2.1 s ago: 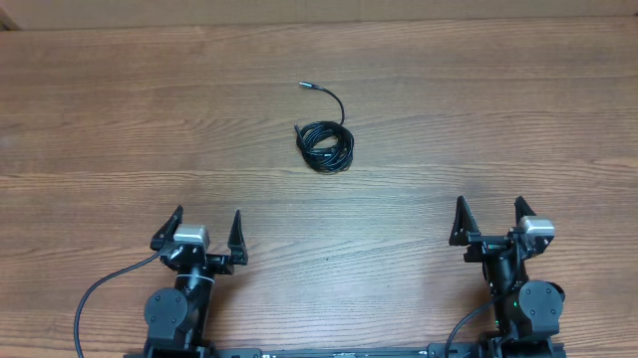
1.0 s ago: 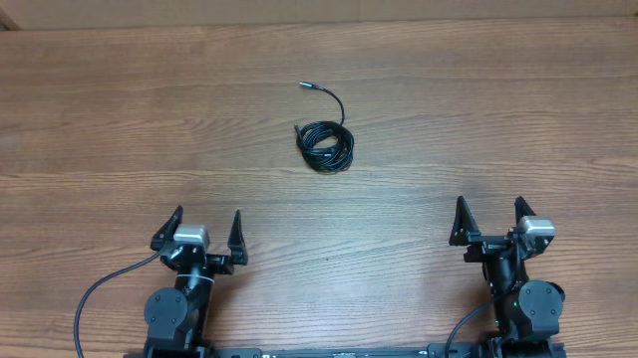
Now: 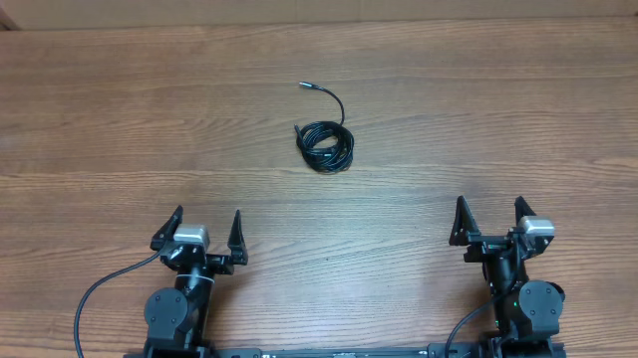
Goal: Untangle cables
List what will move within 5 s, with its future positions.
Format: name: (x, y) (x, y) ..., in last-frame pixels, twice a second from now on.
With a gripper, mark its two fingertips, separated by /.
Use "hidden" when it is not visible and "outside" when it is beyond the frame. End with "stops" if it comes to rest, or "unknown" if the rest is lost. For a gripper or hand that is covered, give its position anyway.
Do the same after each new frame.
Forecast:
robot's left gripper: (184, 209)/(236, 212) (184, 209)/(236, 212) (190, 208)/(240, 211) (194, 211)/(244, 215) (200, 216)/(249, 218) (209, 213)/(256, 216) (207, 209)/(256, 207) (202, 205)/(253, 200) (205, 186)/(255, 178) (211, 165)/(260, 154) (253, 126)/(296, 121)
robot's right gripper: (463, 199)/(515, 199) (463, 199)/(516, 199) (458, 200)/(508, 198) (458, 200)/(506, 199) (458, 203)/(504, 205) (454, 197)/(499, 204) (447, 187)/(493, 200) (450, 173)/(499, 185) stops

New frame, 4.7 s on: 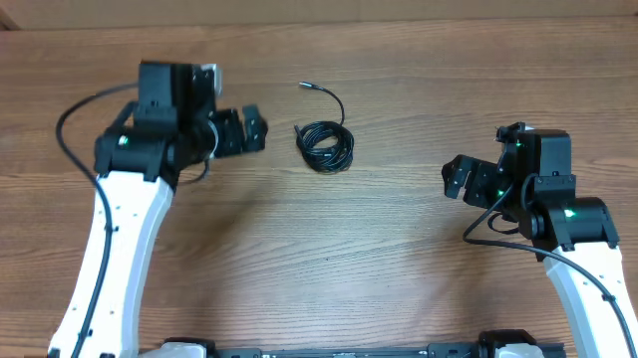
black cable bundle: (325, 142) (325, 142) (325, 142) (325, 142) (327, 144) (332, 149) (356, 167) (367, 174) (374, 187) (377, 192) (364, 190)
robot's left gripper: (217, 136)/(266, 127) (271, 143)/(310, 134) (291, 158)/(318, 146) (298, 160)/(325, 152) (295, 154)/(323, 145) (310, 155)/(311, 155) (340, 159)/(340, 159) (349, 169)/(349, 169) (358, 179)/(358, 179) (352, 178)/(352, 178) (334, 168)/(335, 168)
robot's right gripper: (447, 171)/(496, 183) (447, 171)/(496, 183) (447, 174)/(496, 185) (447, 176)/(495, 188) (447, 177)/(496, 188) (447, 177)/(495, 188) (412, 175)/(451, 185) (396, 185)/(425, 197) (404, 196)/(404, 196) (418, 210)/(418, 210) (422, 210)/(422, 210)

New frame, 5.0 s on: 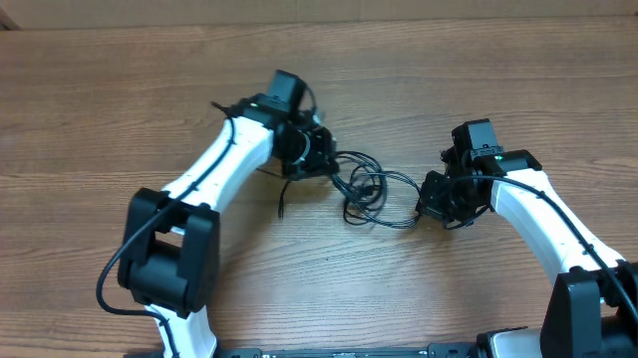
black cable bundle: (364, 190) (380, 208) (380, 208) (379, 207) (376, 203) (373, 200) (371, 197) (368, 193) stops
robot's left gripper: (334, 168)/(335, 168) (313, 174)/(331, 162) (345, 172)/(365, 169) (363, 179)/(381, 179) (366, 184)/(378, 185) (368, 190)/(369, 190) (311, 137)/(322, 129) (326, 173)/(348, 166) (345, 187)/(370, 190) (341, 193)/(363, 196) (330, 198)/(354, 201)

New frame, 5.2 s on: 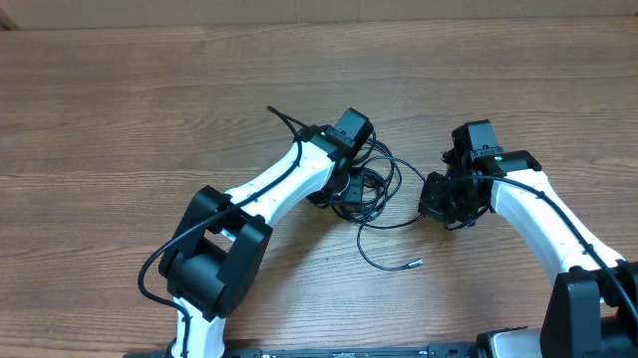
black cable bundle: (367, 192) (378, 196) (370, 199) (360, 202) (357, 203) (362, 203) (366, 204) (366, 205) (366, 207) (361, 208) (354, 209)
robot's left gripper: (331, 199)/(353, 201) (338, 209)/(339, 209) (287, 180)/(287, 180) (297, 164)/(297, 164) (347, 172)/(347, 172) (358, 171)/(358, 171) (354, 174)/(354, 174) (356, 155)/(356, 155) (335, 160)/(336, 160) (302, 170)/(316, 168) (331, 160)/(340, 159)
robot's right gripper: (424, 211)/(424, 211) (423, 211)/(423, 211) (422, 212)/(422, 212) (407, 199)/(421, 205) (378, 191)/(391, 194) (378, 188)/(378, 188) (373, 183)/(391, 192) (360, 168)/(375, 174) (388, 196)/(388, 196) (373, 192)/(373, 192) (372, 189)/(372, 189)

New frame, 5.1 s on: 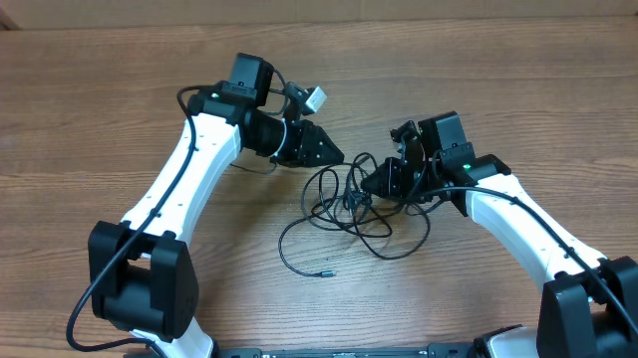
robot's left gripper: (335, 160)/(344, 159) (352, 173)/(357, 173) (343, 180)/(343, 180) (320, 188)/(331, 188) (326, 190)/(336, 190) (334, 198)/(345, 199) (331, 195)/(341, 195) (336, 194)/(336, 194) (337, 188)/(337, 188) (355, 188)/(355, 188) (353, 190)/(353, 190)

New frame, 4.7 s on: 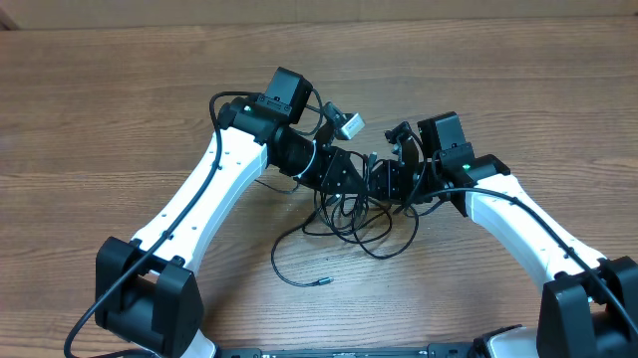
black cable bundle: (350, 212) (349, 211) (345, 209) (343, 211) (343, 213) (348, 207) (351, 201) stops
robot's left gripper: (364, 189)/(364, 190) (325, 189)/(325, 189) (329, 150)/(330, 150) (282, 182)/(282, 182) (301, 169)/(308, 168) (302, 171)/(309, 170) (302, 171)/(309, 170) (293, 171)/(319, 168) (314, 194)/(339, 191) (331, 222)/(353, 220) (321, 219)/(346, 214)
robot's right gripper: (362, 189)/(362, 189) (363, 190)/(363, 190) (363, 190)/(363, 190) (364, 191)/(364, 191) (357, 192)/(357, 192) (360, 135)/(360, 135) (370, 74)/(370, 74) (441, 97)/(455, 98) (464, 125)/(515, 143) (455, 153)/(504, 169) (455, 153)/(504, 169)

